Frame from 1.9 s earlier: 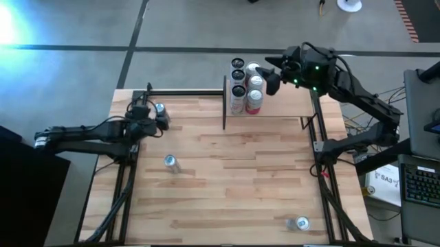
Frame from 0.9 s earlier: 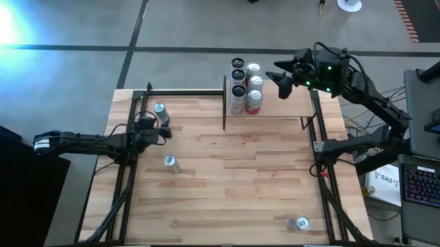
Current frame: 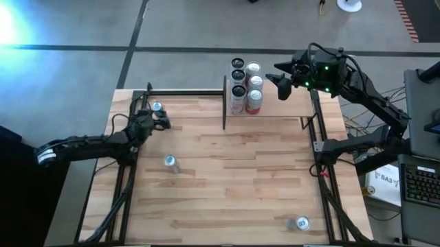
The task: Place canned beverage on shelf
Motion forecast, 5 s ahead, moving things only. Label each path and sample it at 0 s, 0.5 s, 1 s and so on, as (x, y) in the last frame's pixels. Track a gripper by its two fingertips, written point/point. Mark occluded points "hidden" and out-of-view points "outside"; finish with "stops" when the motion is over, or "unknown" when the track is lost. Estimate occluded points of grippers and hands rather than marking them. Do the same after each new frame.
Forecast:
slim blue and silver can: (160, 113) (169, 109) (178, 107) (192, 104) (213, 92) (225, 92) (229, 90) (236, 85) (263, 73) (280, 68) (272, 78)
robot's left gripper: (154, 111)/(166, 112) (160, 108)/(170, 110) (187, 103)/(191, 107) (196, 100)/(196, 107) (220, 89)/(222, 97) (232, 89)/(233, 97) (236, 87)/(238, 95) (235, 83)/(237, 93) (216, 79)/(220, 91) (207, 91)/(211, 101) (202, 96)/(206, 104)
robot's right gripper: (266, 75)/(273, 66) (267, 75)/(274, 66) (269, 76)/(275, 68) (257, 86)/(262, 78) (239, 87)/(241, 74) (231, 92)/(230, 78) (228, 89)/(228, 77) (233, 83)/(233, 74) (261, 71)/(265, 62) (275, 66)/(280, 57) (269, 74)/(273, 67)

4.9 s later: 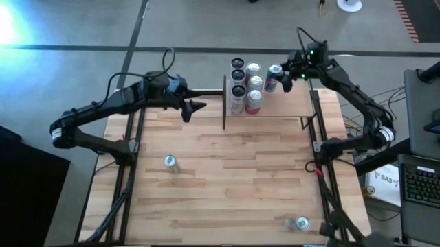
slim blue and silver can: (173, 164) (173, 164) (173, 164) (173, 164) (173, 164) (173, 164) (173, 164) (173, 164) (176, 159) (186, 147) (196, 135)
robot's left gripper: (202, 95)/(206, 104) (202, 95)/(207, 103) (198, 98)/(203, 106) (193, 111)/(199, 119) (182, 126)/(188, 131) (179, 147)/(183, 154) (173, 156)/(176, 167) (168, 153)/(172, 169) (171, 156)/(175, 169) (176, 150)/(181, 157) (189, 127)/(196, 133)
robot's right gripper: (270, 74)/(273, 67) (267, 75)/(270, 67) (269, 70)/(273, 61) (278, 60)/(283, 51) (285, 72)/(289, 64) (294, 73)/(297, 68) (297, 79)/(300, 74) (280, 92)/(284, 85) (268, 91)/(272, 84) (258, 106)/(257, 97) (234, 133)/(235, 121)

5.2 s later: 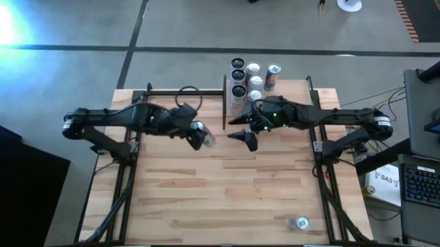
slim blue and silver can: (203, 134) (221, 133) (231, 130) (245, 123) (267, 121) (274, 121) (277, 118) (274, 116) (267, 115) stops
robot's left gripper: (199, 126)/(206, 133) (220, 124)/(227, 132) (229, 122)/(236, 129) (225, 113)/(231, 121) (227, 97)/(232, 107) (256, 103)/(258, 114) (274, 104)/(275, 121) (276, 106)/(276, 114) (269, 105)/(270, 113) stops
robot's right gripper: (228, 135)/(229, 124) (226, 139)/(226, 128) (225, 135)/(227, 124) (236, 132)/(237, 122) (262, 128)/(262, 117) (268, 126)/(266, 116) (269, 123)/(267, 113) (267, 122)/(265, 112) (269, 121)/(270, 110) (268, 115)/(270, 102) (263, 115)/(264, 102)

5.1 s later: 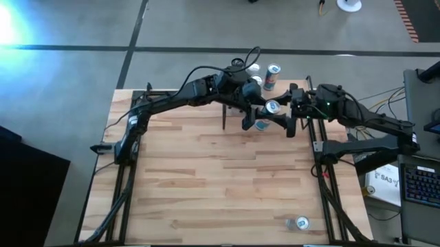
slim blue and silver can: (267, 115) (267, 115) (268, 115) (272, 110) (276, 105) (274, 96) (273, 89) stops
robot's left gripper: (269, 106)/(270, 114) (270, 106)/(271, 115) (271, 106)/(271, 114) (270, 104)/(271, 115) (258, 103)/(259, 117) (248, 93)/(251, 107) (245, 92)/(249, 106) (244, 88)/(248, 101) (244, 88)/(248, 101) (243, 90)/(247, 103) (243, 106)/(245, 121)
robot's right gripper: (265, 115)/(266, 102) (268, 117)/(269, 103) (269, 116)/(270, 103) (271, 114)/(272, 105) (275, 105)/(279, 95) (273, 91)/(275, 83) (271, 87)/(273, 78) (271, 85)/(273, 77) (272, 83)/(275, 73) (280, 85)/(284, 76) (294, 101)/(299, 96)

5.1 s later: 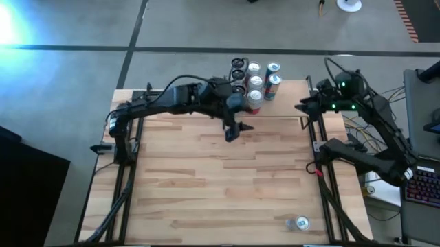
slim blue and silver can: (298, 224) (298, 224) (298, 224) (298, 224) (298, 224) (298, 224) (298, 224) (298, 224) (298, 222) (293, 218) (269, 192)
robot's left gripper: (252, 112)/(253, 127) (244, 120)/(245, 134) (217, 119)/(218, 130) (214, 128)/(216, 136) (222, 132)/(224, 139) (220, 136)/(220, 142) (221, 141)/(220, 148) (220, 145)/(219, 152) (220, 145)/(219, 152) (220, 148)/(219, 155) (222, 155)/(221, 164)
robot's right gripper: (294, 106)/(299, 101) (291, 120)/(293, 116) (257, 131)/(259, 126) (245, 165)/(247, 157) (256, 167)/(260, 159) (282, 189)/(288, 177) (303, 225)/(305, 208) (305, 235)/(306, 216) (299, 231)/(302, 215) (297, 226)/(301, 215) (266, 190)/(275, 186)

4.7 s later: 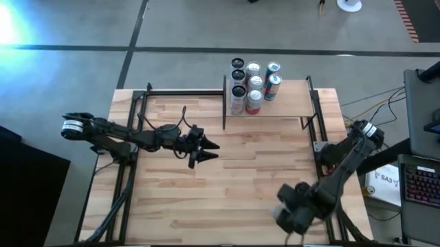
slim blue and silver can: (284, 211) (259, 180) (251, 174) (247, 170) (247, 167) (250, 161) (257, 160) (256, 150) (258, 147) (261, 137) (262, 145)
robot's left gripper: (220, 149)/(219, 156) (223, 155)/(223, 166) (236, 167)/(235, 180) (248, 165)/(249, 179) (247, 160)/(249, 171) (248, 154)/(250, 163) (257, 161)/(253, 171) (258, 149)/(254, 158) (259, 148)/(255, 157) (259, 143)/(255, 153) (258, 132)/(256, 142)
robot's right gripper: (283, 216)/(290, 206) (259, 179)/(269, 177) (251, 167)/(261, 168) (251, 168)/(260, 169) (250, 165)/(259, 167) (254, 156)/(266, 157) (269, 157)/(270, 141) (260, 154)/(260, 136) (257, 152)/(257, 138) (265, 143)/(266, 131) (281, 118)/(284, 110)

